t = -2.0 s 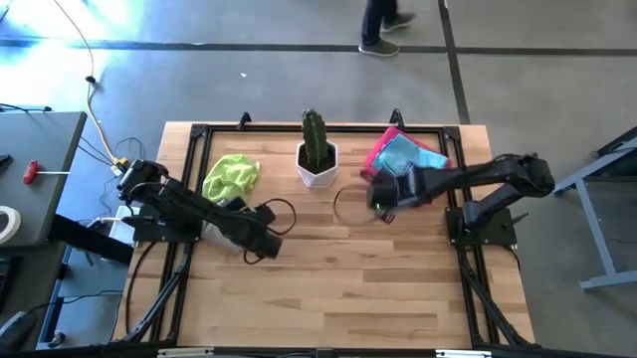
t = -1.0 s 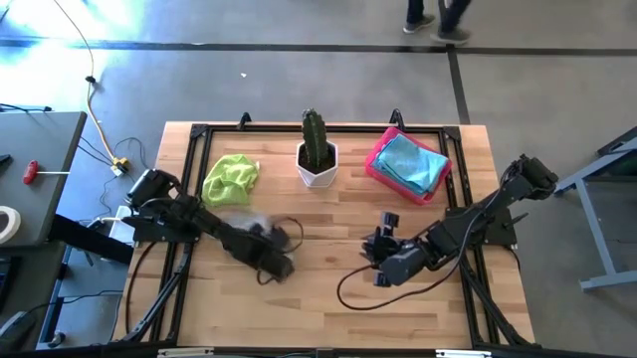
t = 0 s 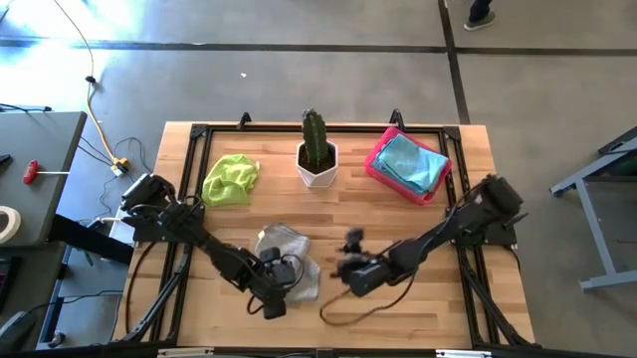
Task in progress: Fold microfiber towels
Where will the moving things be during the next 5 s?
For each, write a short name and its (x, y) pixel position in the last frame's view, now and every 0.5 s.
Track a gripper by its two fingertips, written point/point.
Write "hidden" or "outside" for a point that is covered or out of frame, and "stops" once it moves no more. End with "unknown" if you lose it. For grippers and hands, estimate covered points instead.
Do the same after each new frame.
gray microfiber towel: (287, 263) (289, 261) (291, 260) (294, 259) (348, 249) (369, 238) (368, 237) (367, 236) (366, 235) (365, 240) (360, 240)
robot's left gripper: (289, 282)/(289, 290) (283, 289)/(284, 297) (283, 289)/(284, 297) (286, 289)/(288, 298) (319, 276)/(319, 285) (335, 261)/(336, 271) (347, 227)/(349, 236) (344, 236)/(347, 245) (339, 261)/(340, 271) (337, 262)/(338, 271) (336, 241)/(339, 249)
robot's right gripper: (338, 260)/(337, 249) (321, 279)/(317, 272) (314, 275)/(310, 269) (319, 262)/(319, 261) (353, 245)/(353, 245) (379, 206)/(379, 206) (363, 215)/(363, 215) (363, 195)/(363, 195) (411, 237)/(411, 237) (363, 251)/(363, 251) (346, 245)/(346, 245)

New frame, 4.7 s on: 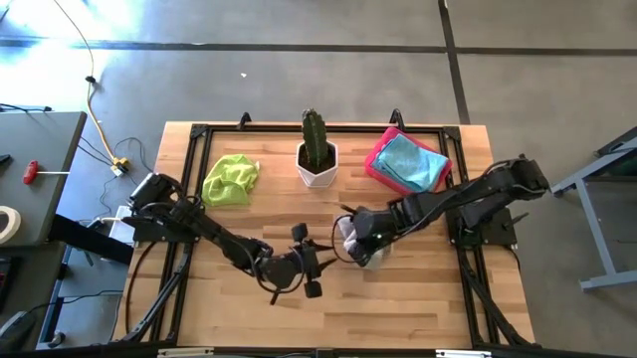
gray microfiber towel: (364, 242) (357, 239) (351, 240) (350, 243) (349, 245) (346, 244) (334, 229) (325, 222) (330, 254) (329, 279) (327, 278)
robot's left gripper: (334, 251)/(337, 260) (337, 236)/(340, 244) (333, 222)/(338, 230) (327, 232)/(331, 240) (325, 244)/(326, 248) (327, 260)/(327, 260) (307, 252)/(307, 252) (293, 199)/(293, 199) (291, 266)/(291, 266) (296, 328)/(296, 328) (290, 288)/(290, 288)
robot's right gripper: (356, 249)/(356, 249) (343, 241)/(343, 241) (338, 240)/(338, 240) (354, 253)/(354, 253) (363, 250)/(363, 250) (369, 251)/(369, 251) (371, 243)/(371, 243) (366, 181)/(366, 181) (366, 259)/(366, 259) (375, 303)/(375, 303) (366, 285)/(366, 285)

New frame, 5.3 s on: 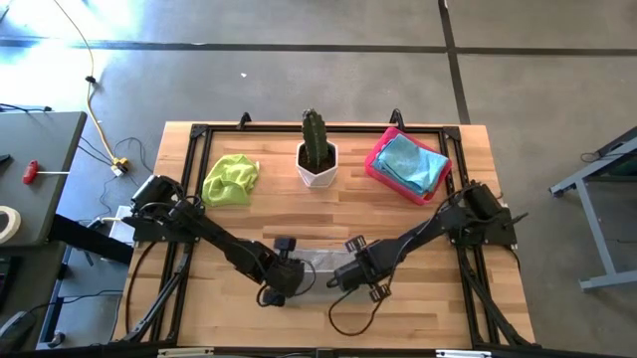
gray microfiber towel: (326, 276) (326, 274) (326, 272) (326, 271) (326, 271) (326, 271) (332, 275) (333, 275) (340, 274) (357, 270) (401, 259)
robot's left gripper: (292, 274)/(292, 274) (295, 259)/(295, 259) (292, 259)/(292, 259) (289, 253)/(289, 258) (281, 242)/(281, 254) (283, 267)/(281, 276) (294, 284)/(295, 291) (305, 281)/(305, 287) (306, 281)/(306, 287) (297, 280)/(296, 286) (297, 278)/(297, 284)
robot's right gripper: (364, 272)/(364, 272) (363, 261)/(363, 261) (372, 262)/(369, 253) (365, 271)/(364, 261) (368, 269)/(372, 261) (369, 275)/(375, 269) (366, 263)/(376, 257) (365, 266)/(370, 261) (365, 262)/(366, 261) (396, 251)/(396, 251) (436, 234)/(436, 234)

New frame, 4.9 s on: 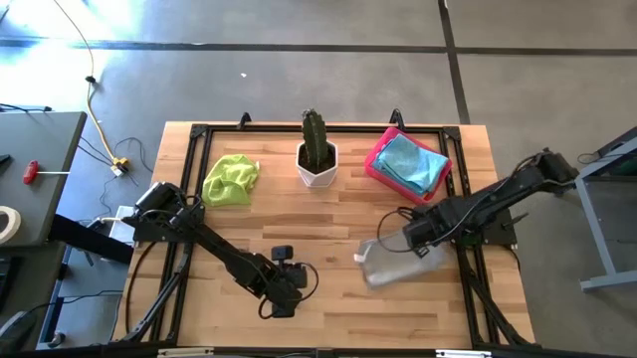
gray microfiber towel: (402, 259) (395, 260) (388, 262) (385, 264) (383, 265) (376, 263) (359, 266) (347, 268) (348, 269) (352, 273) (352, 282)
robot's left gripper: (297, 279)/(297, 285) (298, 277)/(298, 283) (299, 274)/(300, 280) (299, 275)/(299, 281) (301, 274)/(301, 280) (325, 268)/(326, 275) (315, 266)/(316, 272) (324, 262)/(323, 267) (331, 256)/(330, 261) (327, 279)/(327, 285) (343, 271)/(343, 277)
robot's right gripper: (433, 237)/(433, 237) (407, 240)/(407, 240) (384, 253)/(384, 253) (370, 262)/(371, 261) (375, 263)/(380, 255) (376, 273)/(379, 265) (347, 278)/(348, 269) (347, 284)/(350, 276) (357, 277)/(363, 272) (361, 240)/(367, 234) (371, 259)/(377, 252)

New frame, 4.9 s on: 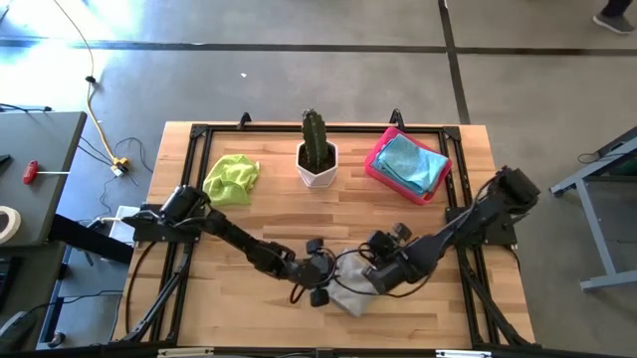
gray microfiber towel: (352, 282) (352, 282) (351, 284) (351, 287) (352, 287) (352, 287) (351, 288) (350, 288) (351, 288) (362, 264) (380, 225)
robot's left gripper: (338, 272)/(339, 278) (343, 263)/(343, 269) (326, 266)/(327, 272) (336, 277)/(337, 283) (319, 279)/(319, 285) (332, 280)/(332, 286) (329, 282)/(329, 287) (328, 284)/(328, 289) (330, 283)/(330, 289) (323, 279)/(323, 285) (316, 264)/(317, 270)
robot's right gripper: (368, 249)/(373, 242) (374, 282)/(380, 278) (378, 255)/(385, 250) (390, 267)/(396, 261) (380, 289)/(384, 281) (381, 288)/(385, 281) (373, 292)/(379, 286) (362, 289)/(372, 283) (358, 285)/(362, 283) (363, 274)/(363, 274) (386, 224)/(386, 224)

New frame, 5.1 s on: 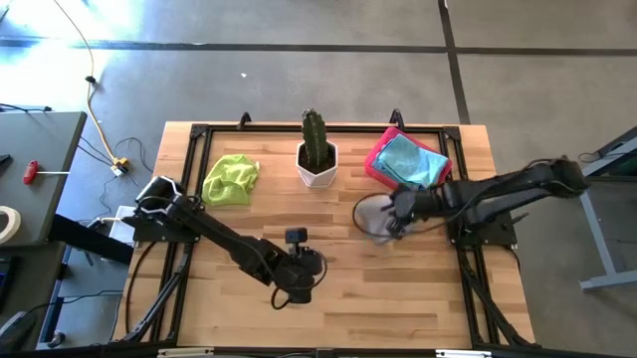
gray microfiber towel: (383, 217) (393, 185) (404, 164) (412, 161) stops
lime green microfiber towel: (230, 181) (230, 181) (230, 181) (230, 181) (230, 181) (230, 181) (230, 182) (240, 188) (268, 210) (295, 233) (295, 234)
robot's left gripper: (316, 260)/(316, 266) (314, 247)/(315, 253) (311, 242)/(312, 248) (310, 240)/(311, 246) (300, 222)/(302, 227) (257, 190)/(258, 195) (235, 183)/(236, 183) (244, 187)/(244, 187) (279, 218)/(279, 218) (309, 255)/(309, 255) (285, 238)/(285, 238)
robot's right gripper: (389, 215)/(389, 215) (407, 175)/(407, 175) (415, 158)/(415, 158) (417, 155)/(418, 152) (419, 144)/(427, 133) (372, 171)/(380, 162) (347, 216)/(352, 206) (352, 239)/(355, 227) (353, 241)/(356, 228) (352, 239)/(356, 227) (332, 242)/(337, 230)

